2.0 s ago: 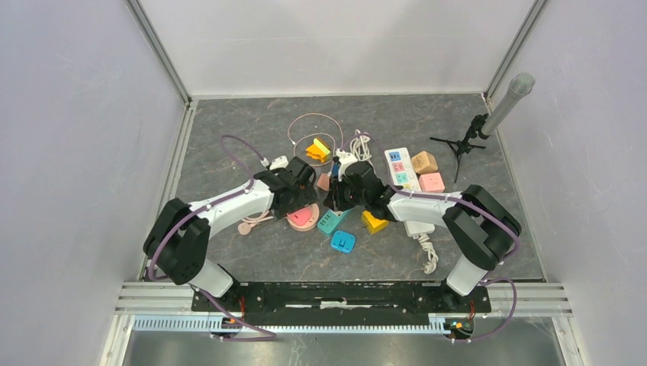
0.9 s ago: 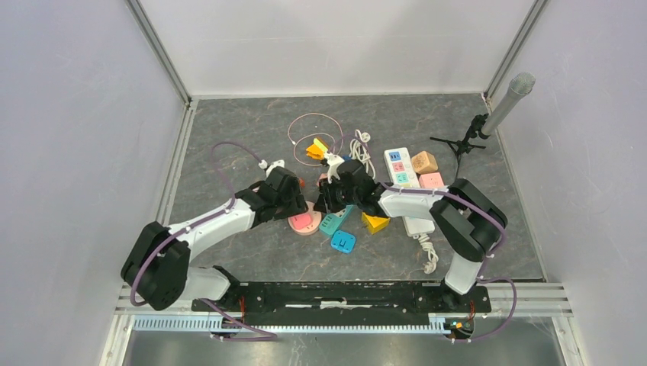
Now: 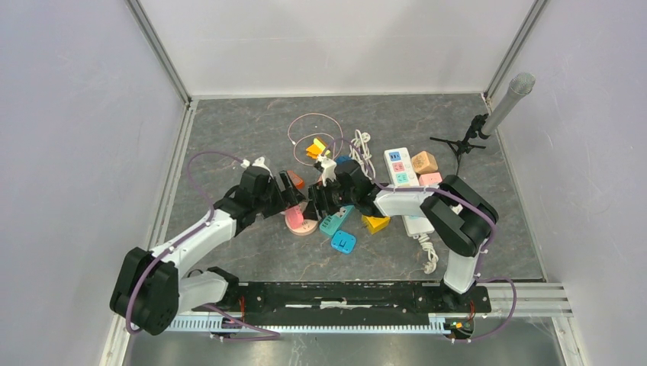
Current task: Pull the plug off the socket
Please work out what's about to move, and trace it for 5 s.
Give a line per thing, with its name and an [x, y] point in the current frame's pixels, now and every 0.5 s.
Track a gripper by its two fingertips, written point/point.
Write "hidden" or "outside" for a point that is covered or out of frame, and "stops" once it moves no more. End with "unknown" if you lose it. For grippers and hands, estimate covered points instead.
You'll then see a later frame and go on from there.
robot's left gripper: [284, 206]/[303, 197] [280, 209]/[297, 202] [285, 211]/[294, 207] [271, 220]/[291, 213] [283, 220]/[294, 216] [291, 213]/[295, 212] [287, 208]/[298, 204] [292, 208]/[295, 207] [292, 209]/[295, 208] stops

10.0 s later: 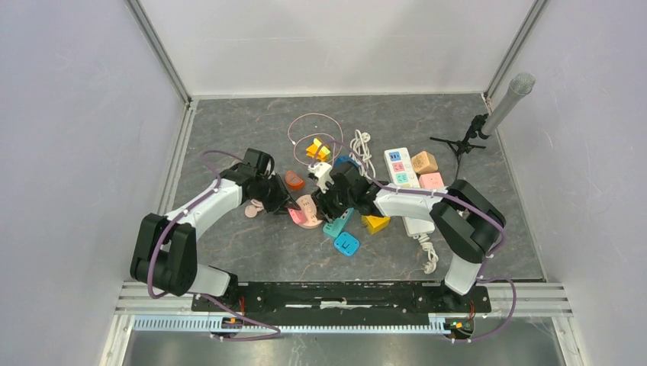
pink square plug: [296, 214] [298, 214] [302, 211] [302, 205] [286, 207] [272, 219] [270, 232] [272, 237] stops
robot's left gripper: [297, 210]/[299, 209] [298, 212]/[301, 210] [299, 210]/[302, 208] [304, 200]/[306, 198] [285, 202]/[287, 200] [270, 212]/[273, 211] [264, 228]/[272, 226] [267, 226]/[282, 222] [263, 186]/[289, 179] [216, 163]/[245, 154] [175, 177]/[205, 165]
robot's right gripper: [318, 217]/[325, 208] [314, 216]/[325, 209] [315, 210]/[324, 204] [314, 209]/[322, 202] [314, 197]/[325, 189] [336, 169]/[353, 161] [345, 175]/[363, 168] [347, 176]/[365, 168] [363, 173]/[385, 164] [428, 151]/[467, 146] [532, 154]/[576, 167]

